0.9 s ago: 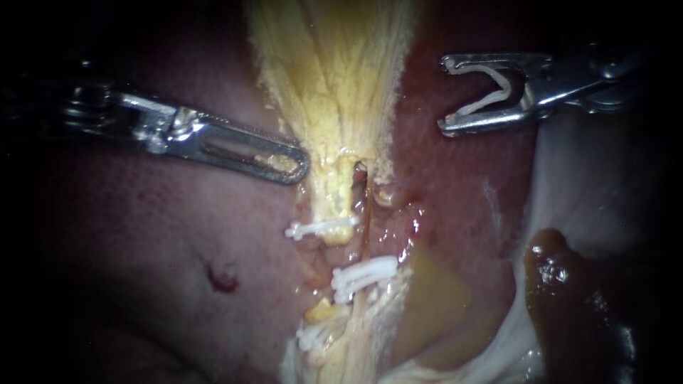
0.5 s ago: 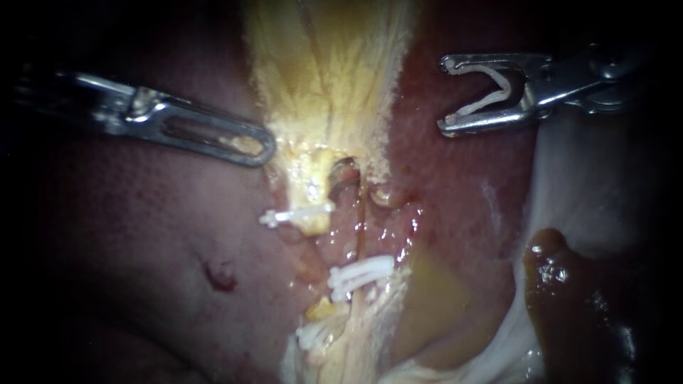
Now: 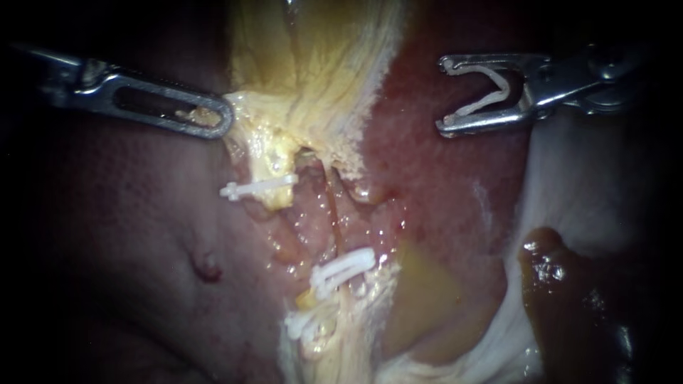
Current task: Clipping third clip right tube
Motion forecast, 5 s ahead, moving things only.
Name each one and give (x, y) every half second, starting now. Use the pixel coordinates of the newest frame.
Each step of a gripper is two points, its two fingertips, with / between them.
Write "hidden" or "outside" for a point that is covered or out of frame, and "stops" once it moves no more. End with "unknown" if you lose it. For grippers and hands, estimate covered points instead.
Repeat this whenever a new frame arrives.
white surgical clip: (477, 93) (452, 131) (420, 160) (387, 189) (364, 207) (356, 210) (348, 214) (346, 215) (351, 215) (354, 212) (356, 209)
thin reddish tube: (335, 215) (335, 215) (335, 215) (335, 215) (336, 215) (337, 215) (339, 215) (341, 215) (346, 215) (350, 215) (354, 217)
right gripper: (440, 64)/(439, 128) (416, 102)/(415, 170) (386, 133)/(384, 197) (355, 163)/(353, 225) (333, 183)/(331, 242) (323, 188)/(324, 244) (312, 192)/(316, 246) (306, 195)/(314, 247) (306, 194)/(319, 247) (308, 198)/(320, 241) (311, 203)/(319, 230)

